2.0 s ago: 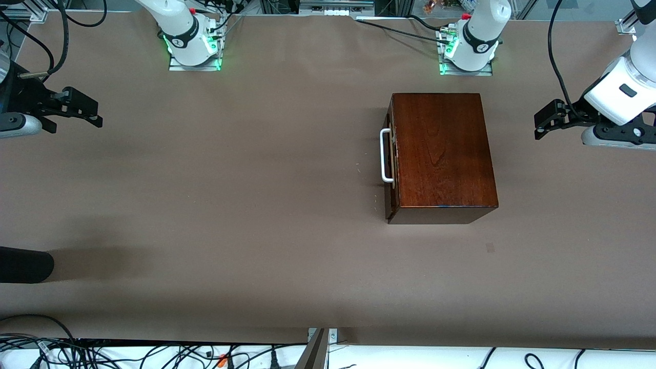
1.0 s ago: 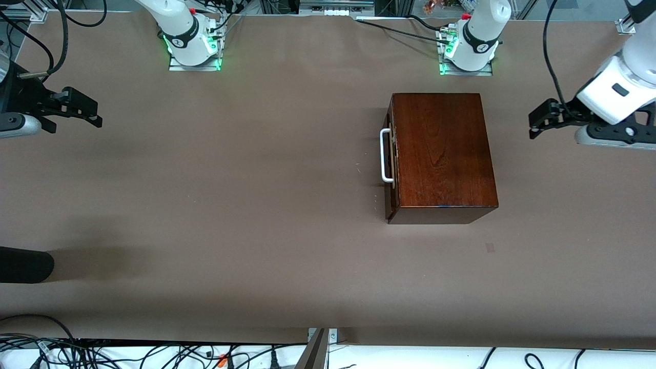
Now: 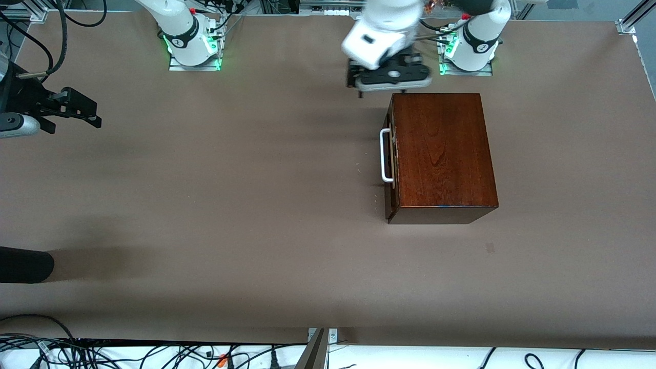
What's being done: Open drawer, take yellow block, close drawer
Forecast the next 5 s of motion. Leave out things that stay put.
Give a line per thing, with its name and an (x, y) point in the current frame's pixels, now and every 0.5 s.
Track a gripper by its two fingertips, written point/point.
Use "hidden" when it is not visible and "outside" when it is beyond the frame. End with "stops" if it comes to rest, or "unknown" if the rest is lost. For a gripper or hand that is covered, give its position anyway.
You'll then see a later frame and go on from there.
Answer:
wooden drawer with white handle: (428, 156) (428, 156) (428, 156) (428, 156) (428, 156) (428, 156) (428, 156) (427, 156) (418, 156) (408, 156) (398, 156)
yellow block: hidden hidden hidden hidden hidden hidden hidden hidden (396, 152) (389, 152) (379, 152)
robot's left gripper: (363, 95)/(402, 92) (350, 113)/(385, 107) (350, 141)/(382, 135) (352, 153)/(381, 148) (357, 156)/(386, 153) (357, 160)/(385, 155) (357, 162)/(385, 157) (355, 162)/(383, 157) (348, 160)/(375, 155) (335, 161)/(362, 155) (325, 160)/(352, 155)

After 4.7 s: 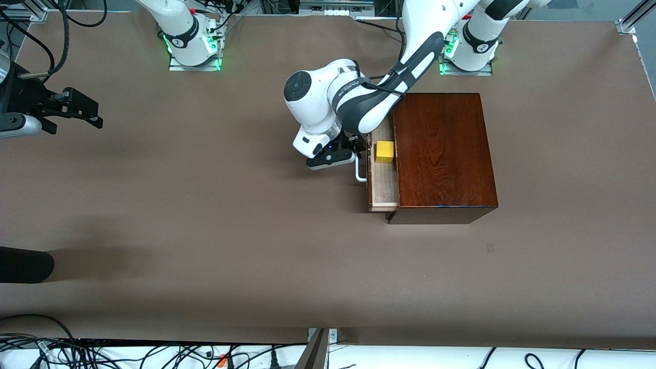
wooden drawer with white handle: (403, 156) (393, 156) (386, 156) (381, 156) stops
yellow block: (384, 152) (375, 152) (367, 152) (362, 152) stops
robot's left gripper: (331, 161)/(358, 155) (321, 160)/(348, 155) (310, 158)/(337, 154) (300, 155)/(329, 151) (320, 150)/(354, 144) (392, 163)/(430, 155) (477, 178)/(514, 170) (525, 153)/(564, 150) (540, 133)/(581, 132) stops
robot's right gripper: (57, 130)/(100, 125) (55, 130)/(98, 125) (54, 130)/(97, 125) (52, 130)/(95, 126) (53, 135)/(95, 131) (53, 138)/(96, 134) (86, 138)/(128, 129) (215, 120)/(242, 92) (321, 136)/(333, 108) (345, 145)/(351, 118) (355, 156)/(358, 131)

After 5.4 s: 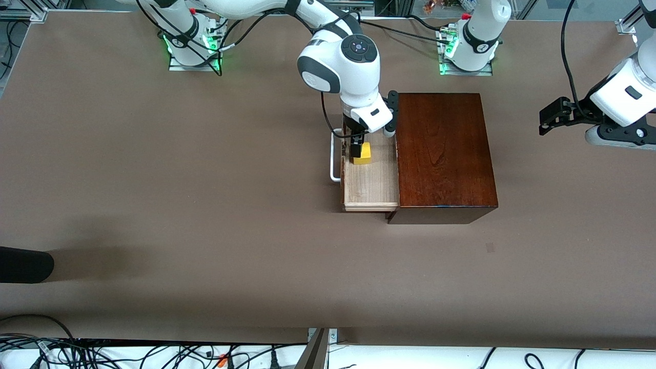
yellow block: (361, 153) (361, 153) (360, 154) (360, 156) (360, 156) (360, 156) (359, 156) (359, 156) (356, 151) (331, 151) (261, 156)
robot's left gripper: (542, 131)/(585, 136) (541, 131)/(585, 136) (541, 131)/(584, 136) (541, 131)/(584, 136) (536, 132)/(580, 137) (536, 132)/(579, 137) (536, 132)/(579, 137) (536, 132)/(579, 137) (536, 132)/(579, 137) (535, 132)/(578, 137) (505, 125)/(547, 134)
robot's right gripper: (357, 157)/(360, 131) (358, 161)/(361, 137) (358, 162)/(361, 140) (357, 164)/(361, 138) (356, 164)/(360, 139) (359, 163)/(360, 138) (362, 164)/(358, 140) (361, 167)/(358, 144) (359, 163)/(359, 148) (339, 158)/(344, 142) (257, 165)/(270, 148)

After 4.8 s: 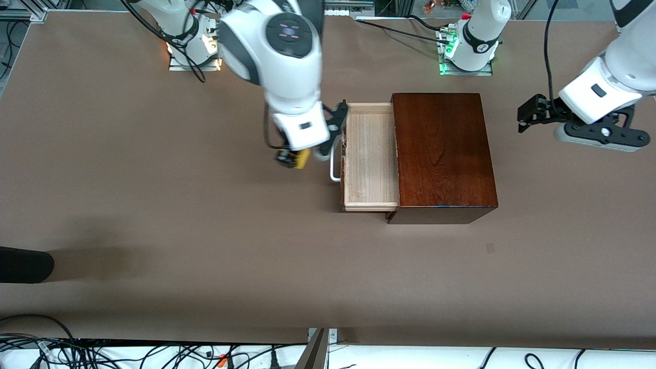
wooden drawer with white handle: (378, 156) (378, 156) (378, 156) (378, 156) (378, 156) (378, 156) (378, 156) (378, 156) (385, 156) (390, 156) (400, 156)
yellow block: (298, 158) (208, 158) (153, 168) (150, 168) (155, 173) (164, 179) (170, 182) stops
robot's left gripper: (521, 129)/(564, 136) (458, 107)/(498, 123) (359, 69)/(384, 98) (331, 90)/(341, 118) (325, 117)/(328, 145) (331, 132)/(330, 159) (334, 137)/(334, 163) (338, 140)/(339, 166) (341, 141)/(342, 167) (349, 142)/(351, 169) (358, 141)/(361, 168)
robot's right gripper: (292, 165)/(300, 147) (192, 180)/(209, 163) (150, 177)/(170, 165) (139, 170)/(158, 162) (146, 174)/(162, 169) (157, 180)/(173, 177) (163, 186)/(179, 185) (155, 189)/(180, 187) (122, 179)/(154, 174) (67, 136)/(106, 131) (54, 127)/(95, 123)

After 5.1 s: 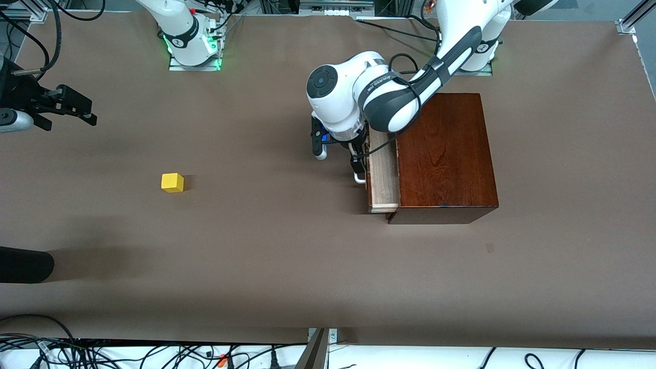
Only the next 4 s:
wooden drawer with white handle: (402, 156) (417, 156) (427, 156) stops
robot's left gripper: (361, 141)/(364, 168) (376, 141)/(380, 168) (387, 142)/(392, 169) (384, 142)/(392, 169) (352, 135)/(371, 155) (378, 139)/(411, 157) (432, 145)/(475, 151) (491, 137)/(535, 137) (527, 135)/(572, 138)
robot's right gripper: (53, 127)/(94, 122) (57, 131)/(98, 127) (64, 131)/(105, 127) stops

